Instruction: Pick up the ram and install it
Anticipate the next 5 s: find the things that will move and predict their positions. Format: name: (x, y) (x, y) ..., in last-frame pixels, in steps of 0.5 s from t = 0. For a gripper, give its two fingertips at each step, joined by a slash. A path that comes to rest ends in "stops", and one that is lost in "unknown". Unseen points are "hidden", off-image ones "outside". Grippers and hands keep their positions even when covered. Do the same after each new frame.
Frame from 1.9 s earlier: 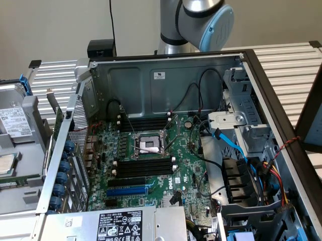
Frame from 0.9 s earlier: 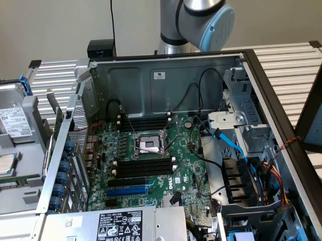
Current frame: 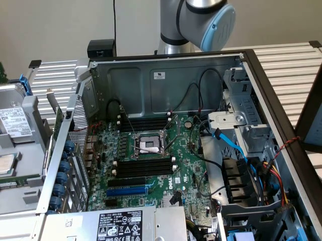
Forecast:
green RAM stick: (2, 73) (7, 71) (13, 68) (18, 66) (23, 65) (31, 63) (42, 62) (55, 60) (68, 59) (81, 57) (93, 56)
black two-finger gripper: outside outside outside outside (7, 63)/(9, 59) (21, 62)/(23, 57) (35, 60)/(37, 56) (49, 58)/(50, 54) (63, 56)/(64, 53) (77, 55)/(78, 51) (89, 53)/(90, 50)

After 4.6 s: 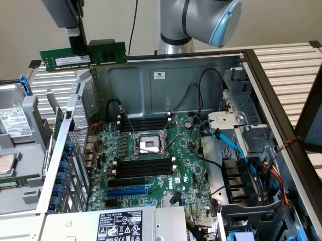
green RAM stick: (84, 57) (95, 55) (106, 54) (112, 51) (115, 49) (116, 47) (118, 46) (122, 45) (125, 45) (128, 44) (132, 43)
black two-finger gripper: (80, 54)/(81, 51) (91, 53)/(92, 49) (102, 51)/(103, 48) (108, 49)/(109, 46) (112, 47)/(113, 44) (114, 45)/(115, 42) (116, 44)/(117, 40) (119, 43)/(120, 40) (122, 43)/(123, 39) (126, 42)/(127, 38) (130, 41)/(130, 37)

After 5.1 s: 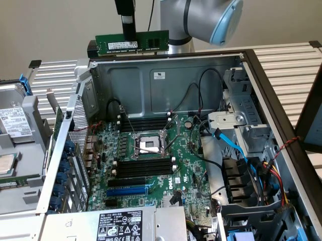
green RAM stick: (132, 43) (132, 43) (132, 43) (132, 44) (133, 49) (134, 55) (135, 60) (136, 65) (137, 71) (138, 76) (139, 82)
black two-finger gripper: (130, 41)/(131, 37) (130, 41)/(131, 37) (130, 41)/(131, 38) (130, 42)/(131, 39) (131, 48)/(132, 44) (132, 53)/(133, 50) (133, 59)/(133, 55) (134, 64)/(135, 61) (135, 70)/(135, 66) (136, 75)/(136, 72) (137, 81)/(137, 78)

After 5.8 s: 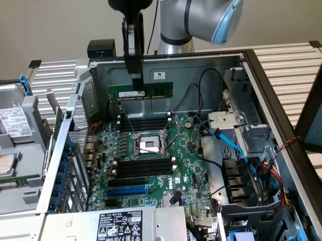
green RAM stick: (141, 92) (141, 97) (142, 102) (142, 107) (142, 112) (143, 117) (143, 121) (143, 125) (143, 130) (144, 135) (145, 139)
black two-finger gripper: (138, 90)/(139, 87) (139, 96)/(139, 92) (139, 101)/(140, 97) (139, 106)/(140, 102) (140, 111)/(140, 107) (140, 115)/(141, 112) (140, 119)/(141, 116) (141, 124)/(141, 120) (142, 129)/(142, 125) (142, 135)/(142, 131) (142, 139)/(143, 135)

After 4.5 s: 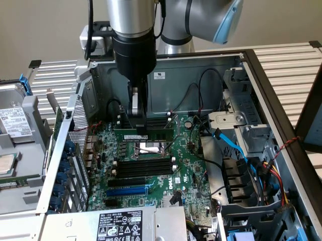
green RAM stick: (144, 135) (145, 139) (145, 143) (145, 146) (145, 149) (145, 152) (145, 153) (145, 154) (144, 155) (144, 156) (143, 158)
black two-finger gripper: (142, 135)/(142, 131) (142, 139)/(143, 135) (142, 142)/(143, 139) (143, 145)/(143, 142) (143, 148)/(143, 145) (143, 151)/(143, 148) (143, 152)/(143, 149) (143, 153)/(143, 150) (142, 155)/(142, 151) (142, 156)/(142, 152) (141, 158)/(141, 154)

